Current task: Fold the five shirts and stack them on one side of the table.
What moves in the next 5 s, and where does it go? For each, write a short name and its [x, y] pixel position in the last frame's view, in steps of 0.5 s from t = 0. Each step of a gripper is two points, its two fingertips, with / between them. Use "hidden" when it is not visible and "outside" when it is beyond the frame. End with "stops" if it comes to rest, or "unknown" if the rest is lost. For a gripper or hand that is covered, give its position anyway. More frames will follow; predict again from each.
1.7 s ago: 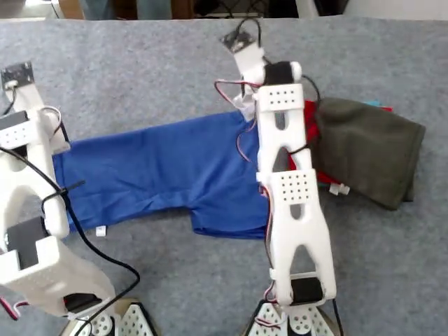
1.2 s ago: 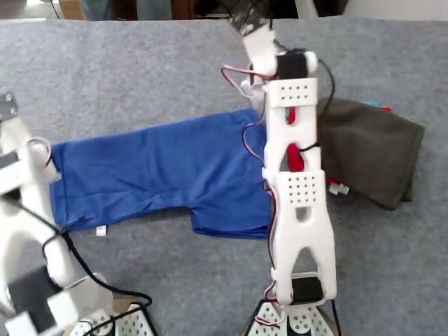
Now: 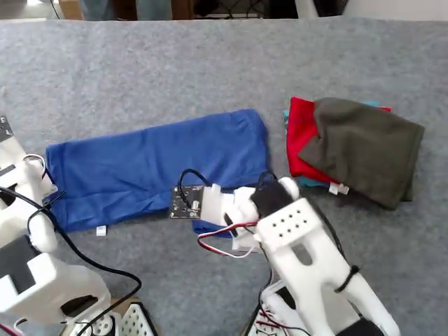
blue shirt: [170, 176] [170, 176] [170, 176] [170, 176] [167, 174] [160, 170] [155, 167] stops
right gripper: [237, 237]/[240, 221] [234, 237]/[236, 226] [231, 238]/[232, 231] [230, 230]/[230, 225] [224, 208]/[225, 203] [213, 176]/[213, 171] [210, 157]/[211, 152] [219, 148]/[220, 143] [228, 141]/[230, 136] [237, 132]/[240, 128] [237, 139]/[245, 129]

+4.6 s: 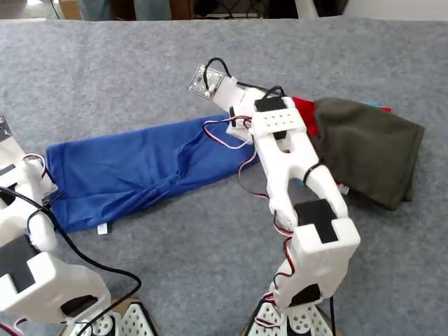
blue shirt: [152, 166] [152, 166] [152, 166] [152, 166] [152, 166] [152, 166] [152, 166] [152, 166] [141, 168] [128, 170] [114, 172]
left gripper: [54, 183]/[41, 190] [54, 183]/[41, 190] [53, 180]/[39, 190] [63, 183]/[44, 196] [66, 185]/[49, 197] [67, 184]/[57, 192] [69, 185]/[63, 190] [72, 187]/[68, 190] [67, 182]/[63, 184] [59, 174]/[56, 176] [52, 167]/[48, 168]
right gripper: [237, 128]/[240, 123] [237, 141]/[246, 131] [244, 134]/[254, 121] [250, 154]/[261, 140] [251, 158]/[262, 144] [251, 158]/[262, 144] [251, 158]/[262, 144] [251, 158]/[262, 144] [246, 144]/[257, 131] [239, 125]/[250, 114] [233, 107]/[244, 97]

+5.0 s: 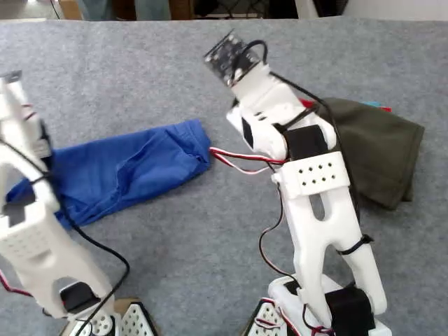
blue shirt: [114, 172] [140, 165] [153, 161] [155, 161] [156, 160] [157, 161] [157, 161] [158, 161] stops
left gripper: [52, 167]/[48, 168] [134, 148]/[130, 148] [185, 139]/[181, 139] [194, 139]/[189, 139] [191, 140]/[185, 140] [136, 146]/[129, 147] [82, 152]/[74, 153] [49, 155]/[41, 158] [50, 155]/[41, 158] [50, 155]/[41, 158] [56, 152]/[47, 154]
right gripper: [233, 107]/[244, 97] [296, 50]/[309, 38] [328, 46]/[342, 33] [328, 43]/[342, 29] [315, 48]/[330, 35] [252, 90]/[266, 78] [189, 131]/[203, 120] [157, 158]/[171, 149] [173, 163]/[186, 157] [189, 169]/[201, 165] [195, 157]/[208, 152]

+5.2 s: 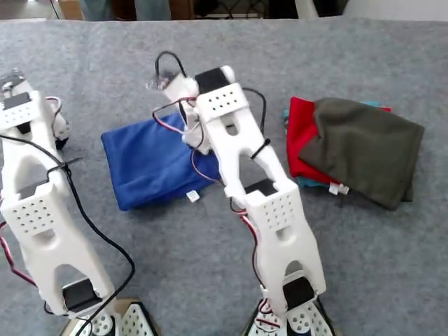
left gripper: [60, 149]/[50, 151] [80, 137]/[67, 139] [104, 148]/[94, 149] [104, 148]/[95, 149] [104, 147]/[95, 149] [101, 147]/[91, 149] [95, 148]/[85, 150] [90, 148]/[78, 150] [67, 155]/[58, 158] stops
right gripper: [195, 148]/[209, 142] [193, 113]/[206, 106] [196, 127]/[209, 120] [204, 130]/[217, 123] [213, 133]/[226, 126] [219, 142]/[232, 135] [224, 155]/[237, 148] [229, 168]/[242, 160] [198, 160]/[216, 154] [186, 155]/[212, 152] [186, 158]/[207, 156]

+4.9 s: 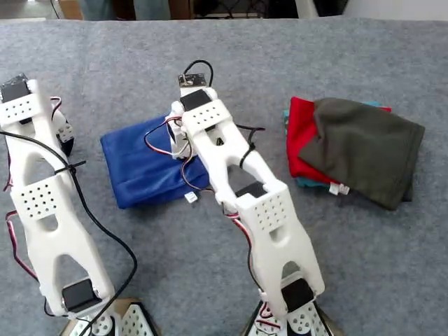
blue shirt: [162, 158] [162, 158] [163, 158] [164, 158] [164, 157] [166, 154] [173, 133] [223, 117] [297, 116] [356, 116] [353, 118]
left gripper: [69, 157]/[59, 160] [69, 157]/[59, 160] [84, 139]/[56, 156] [113, 134]/[83, 153] [125, 140]/[100, 159] [125, 139]/[113, 147] [127, 115]/[123, 118] [175, 96]/[171, 98] [249, 92]/[246, 94] [308, 91]/[305, 93] [306, 96]/[303, 98]
right gripper: [186, 158]/[209, 155] [190, 158]/[199, 156] [193, 156]/[199, 154] [194, 155]/[200, 154] [195, 155]/[200, 154] [196, 152]/[201, 151] [205, 131]/[210, 130] [257, 120]/[263, 120] [331, 125]/[336, 126] [389, 130]/[393, 132] [385, 132]/[390, 134]

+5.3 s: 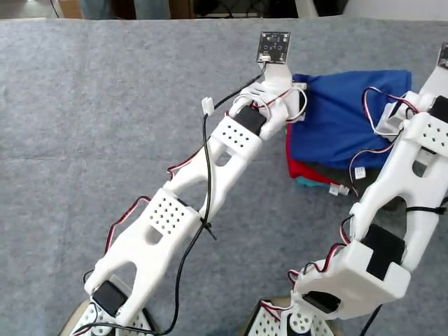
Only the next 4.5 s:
blue shirt: [351, 119] [344, 126] stops
white shirt: hidden hidden hidden hidden hidden hidden hidden hidden [44, 172] [74, 186]
left gripper: [305, 99]/[301, 102] [303, 90]/[296, 99] [235, 81]/[226, 84] [102, 81]/[90, 83] outside outside outside outside [124, 194]/[121, 199] [163, 203]/[160, 209]
right gripper: [384, 133]/[389, 135] [389, 132]/[400, 136] [387, 132]/[401, 136] [366, 127]/[381, 132] [364, 132]/[378, 136] [364, 126]/[379, 130] [341, 127]/[357, 129] [330, 126]/[347, 128] [318, 124]/[334, 125] [309, 120]/[326, 121]

